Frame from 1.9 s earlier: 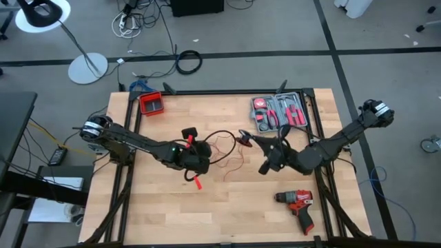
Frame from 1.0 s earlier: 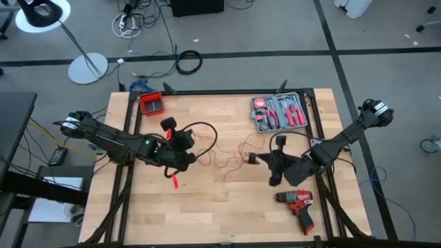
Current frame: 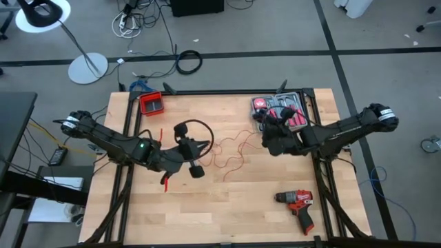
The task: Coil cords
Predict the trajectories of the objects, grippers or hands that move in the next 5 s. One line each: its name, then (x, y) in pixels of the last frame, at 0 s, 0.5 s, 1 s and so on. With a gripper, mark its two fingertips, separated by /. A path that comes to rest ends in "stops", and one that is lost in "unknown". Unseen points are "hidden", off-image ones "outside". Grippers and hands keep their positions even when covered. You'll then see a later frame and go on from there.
black wire spool: (259, 117) (252, 105) (248, 110) (248, 126) (253, 145) (262, 163) (265, 164) (265, 153) (265, 143) (263, 136) (259, 138)
robot's left gripper: (210, 142)/(210, 142) (222, 160)/(222, 160) (225, 172)/(225, 172) (206, 149)/(206, 149) (192, 139)/(192, 139) (190, 138)/(190, 138) (188, 136)/(188, 136) (185, 128)/(185, 128) (188, 124)/(188, 124) (197, 129)/(197, 129) (198, 131)/(198, 131)
robot's right gripper: (266, 116)/(266, 116) (256, 103)/(256, 103) (256, 99)/(256, 99) (253, 124)/(253, 124) (263, 145)/(263, 145) (272, 157)/(272, 157) (271, 173)/(271, 173) (271, 160)/(271, 160) (269, 144)/(269, 144) (267, 131)/(267, 131) (265, 133)/(265, 133)

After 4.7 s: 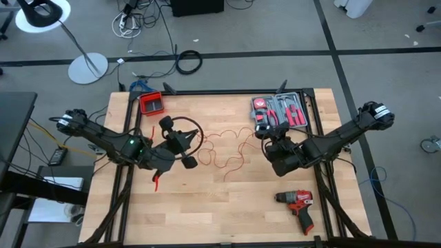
black wire spool: (262, 134) (256, 141) (250, 161) (247, 163) (247, 148) (253, 123) (250, 125) (243, 123) (242, 121) (242, 121) (240, 111)
thin red wire: (223, 148) (223, 150) (225, 153) (227, 154) (231, 152) (234, 149) stops
robot's left gripper: (198, 131)/(198, 131) (195, 130)/(195, 130) (192, 136)/(192, 136) (197, 143)/(197, 143) (204, 147)/(204, 147) (209, 150)/(211, 154) (215, 141)/(219, 149) (223, 141)/(227, 150) (224, 141)/(227, 148) (225, 143)/(225, 144) (225, 147)/(225, 147)
robot's right gripper: (267, 131)/(267, 131) (262, 139)/(262, 139) (254, 157)/(254, 157) (253, 157)/(253, 157) (254, 140)/(254, 140) (261, 121)/(261, 121) (258, 124)/(258, 124) (251, 121)/(251, 121) (250, 119)/(250, 119) (249, 119)/(249, 119) (251, 111)/(251, 111)

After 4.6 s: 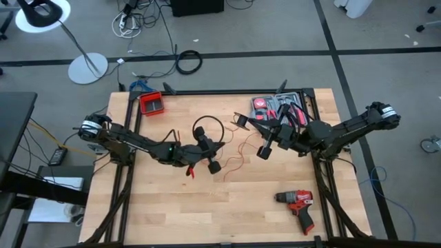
black wire spool: (242, 121) (239, 108) (236, 105) (236, 115) (244, 124) (252, 135) (256, 142) (260, 148) (253, 139) (245, 126) (236, 112)
robot's left gripper: (224, 144)/(224, 144) (226, 148)/(226, 148) (232, 156)/(232, 156) (231, 163)/(231, 163) (229, 159)/(229, 159) (216, 155)/(216, 155) (210, 152)/(210, 152) (212, 155)/(212, 155) (223, 157)/(223, 157) (228, 153)/(228, 153) (228, 153)/(228, 153)
robot's right gripper: (249, 119)/(249, 119) (252, 106)/(252, 106) (239, 106)/(239, 106) (244, 113)/(244, 113) (250, 124)/(250, 124) (259, 138)/(259, 138) (265, 146)/(265, 146) (268, 147)/(268, 147) (261, 134)/(261, 134) (244, 121)/(244, 121) (242, 113)/(242, 113)

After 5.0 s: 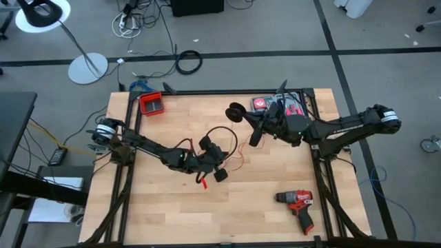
black wire spool: (236, 112) (232, 116) (229, 121) (231, 134) (234, 142) (241, 145) (247, 145) (247, 138) (239, 133) (228, 128) (223, 123)
robot's left gripper: (228, 153)/(228, 153) (233, 158)/(233, 158) (237, 163)/(237, 163) (236, 157)/(236, 157) (233, 148)/(233, 148) (221, 144)/(221, 144) (212, 144)/(212, 144) (221, 152)/(221, 152) (227, 148)/(227, 148) (228, 150)/(228, 150) (229, 152)/(229, 152)
robot's right gripper: (242, 113)/(242, 113) (237, 113)/(237, 113) (236, 120)/(236, 120) (237, 134)/(237, 134) (240, 140)/(240, 140) (247, 141)/(247, 141) (256, 142)/(256, 142) (258, 137)/(258, 137) (245, 132)/(245, 132) (234, 129)/(234, 129) (231, 120)/(231, 120)

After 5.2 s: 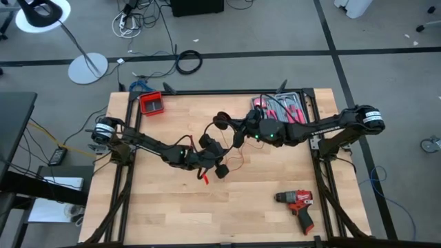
black wire spool: (222, 121) (226, 116) (229, 123) (231, 136) (233, 141) (235, 142) stops
robot's left gripper: (228, 151)/(228, 151) (230, 152)/(230, 152) (235, 151)/(235, 151) (236, 146)/(236, 146) (232, 145)/(232, 145) (221, 146)/(221, 146) (225, 149)/(225, 149) (231, 151)/(231, 151) (234, 150)/(234, 151) (230, 151)/(231, 154) (226, 153)/(227, 156)
robot's right gripper: (229, 121)/(229, 121) (233, 114)/(233, 114) (237, 122)/(237, 122) (237, 136)/(237, 136) (239, 139)/(239, 139) (244, 143)/(244, 143) (246, 143)/(246, 143) (245, 139)/(245, 139) stops

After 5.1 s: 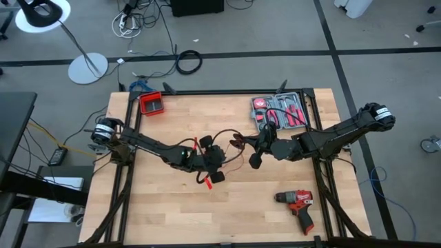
black wire spool: (238, 142) (238, 142) (238, 142) (238, 142) (238, 142) (237, 140) (237, 138) (236, 133) stops
robot's right gripper: (244, 138)/(244, 138) (244, 138)/(244, 138) (245, 138)/(245, 138) (245, 138)/(245, 138) (245, 138)/(245, 138) (244, 137)/(244, 137) (244, 134)/(244, 134) (243, 128)/(243, 128) stops

